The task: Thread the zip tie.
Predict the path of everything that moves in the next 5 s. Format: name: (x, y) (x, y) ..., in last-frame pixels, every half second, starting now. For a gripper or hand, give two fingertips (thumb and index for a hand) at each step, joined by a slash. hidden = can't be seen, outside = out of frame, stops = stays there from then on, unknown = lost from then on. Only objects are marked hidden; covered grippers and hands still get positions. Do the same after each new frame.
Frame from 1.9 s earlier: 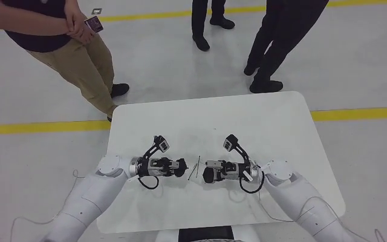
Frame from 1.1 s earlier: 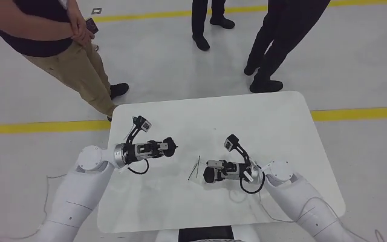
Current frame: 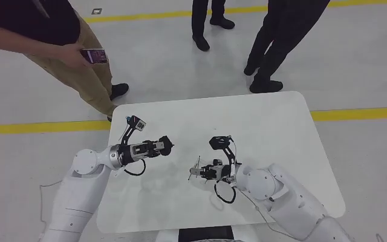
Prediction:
human hand on the left: (85, 47)/(93, 66) (100, 59)/(115, 94) (106, 59)/(123, 94) (91, 38)/(114, 59) (86, 33)/(82, 47) (84, 32)/(80, 47) (83, 29)/(79, 43) (85, 15)/(83, 28) (89, 9)/(86, 21) (92, 8)/(86, 20) outside
human hand on the right: outside outside outside (4, 7)/(9, 21) (58, 43)/(63, 45) (59, 42)/(64, 45) (60, 38)/(65, 42) (69, 19)/(72, 25) (65, 8)/(71, 16) outside outside
robot's right gripper: (189, 171)/(215, 166) (182, 176)/(209, 169) (181, 175)/(207, 169) (180, 170)/(206, 166) (182, 169)/(208, 165) (187, 168)/(201, 167) (191, 167)/(201, 166) (195, 167)/(196, 166) (195, 166)/(196, 166) (194, 166)/(197, 166) (197, 162)/(201, 162)

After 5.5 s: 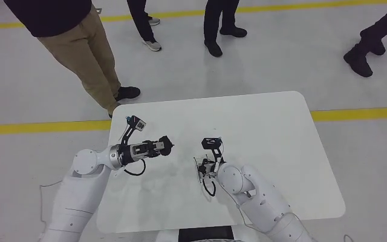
black zip tie: (197, 168) (197, 169) (196, 169) (195, 169) (194, 170) (192, 170) (192, 171) (191, 171) (189, 171) stops
black zip tie: (199, 174) (198, 174) (197, 174) (197, 174) (195, 174) (193, 175) (193, 175) (191, 175) (189, 173) stops
robot's right gripper: (198, 165)/(202, 165) (196, 169)/(202, 168) (196, 168)/(196, 168) (198, 166)/(199, 166) (190, 170)/(205, 168) (192, 171)/(203, 168) (192, 176)/(202, 173) (192, 176)/(200, 174) (187, 173)/(196, 171) (187, 172)/(195, 170) (187, 172)/(192, 170)

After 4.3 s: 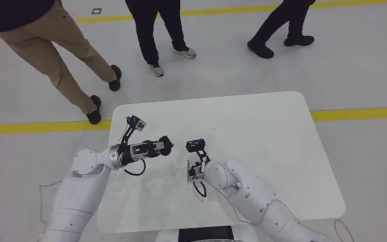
black zip tie: (189, 171) (188, 171) (188, 171) (187, 171) (187, 171) (190, 167) (190, 166) (189, 158) (189, 154) (192, 149) (194, 146)
robot's right gripper: (188, 171)/(197, 169) (188, 172)/(192, 171) (187, 171)/(192, 170) (186, 171)/(190, 170) (188, 169)/(188, 169) (190, 167)/(190, 167) (188, 165)/(188, 165) (186, 156)/(187, 156) (186, 151)/(186, 151) (190, 144)/(190, 144) (190, 142)/(191, 142)

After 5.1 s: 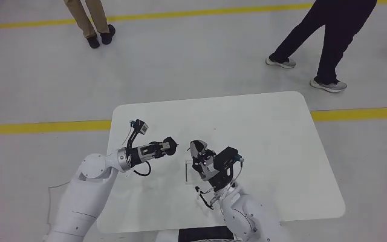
black zip tie: (194, 146) (194, 144) (190, 143) (187, 143) (184, 143) stops
robot's right gripper: (191, 142)/(191, 142) (190, 141)/(190, 141) (185, 137)/(185, 137) (183, 136)/(183, 136) (181, 137)/(182, 136) stops

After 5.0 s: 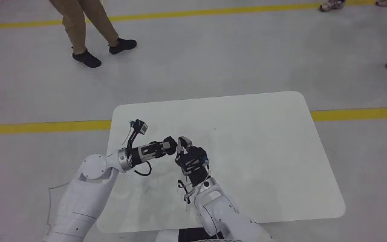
robot's right gripper: (179, 138)/(179, 137) (178, 138)/(179, 138) (173, 140)/(187, 134) (179, 136)/(181, 135) (179, 137)/(179, 137) (178, 137)/(179, 137) (178, 138)/(178, 138) (177, 139)/(177, 138) (176, 138)/(176, 138) (176, 139)/(176, 138) (166, 148)/(195, 134)

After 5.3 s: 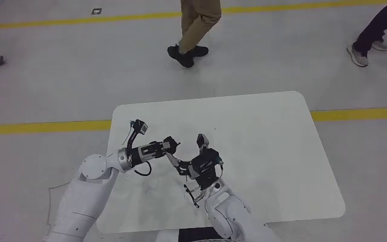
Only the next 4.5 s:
black zip tie: (174, 145) (169, 143) (165, 142) (163, 142) (163, 143) (167, 145) stops
black zip tie: (177, 143) (171, 141) (164, 139) (162, 137) (161, 135) (165, 137) stops
robot's left gripper: (176, 143)/(176, 143) (174, 141)/(174, 141) (165, 142)/(165, 142) (162, 140)/(161, 140) (165, 141)/(165, 141) (170, 144)/(170, 144) stops
robot's right gripper: (165, 155)/(201, 135) (172, 153)/(204, 136) (174, 156)/(193, 146) (179, 154)/(187, 154) (183, 149)/(181, 158) (185, 145)/(173, 164) (187, 142)/(171, 165) (173, 149)/(171, 154) (172, 147)/(170, 151) (173, 145)/(171, 149)

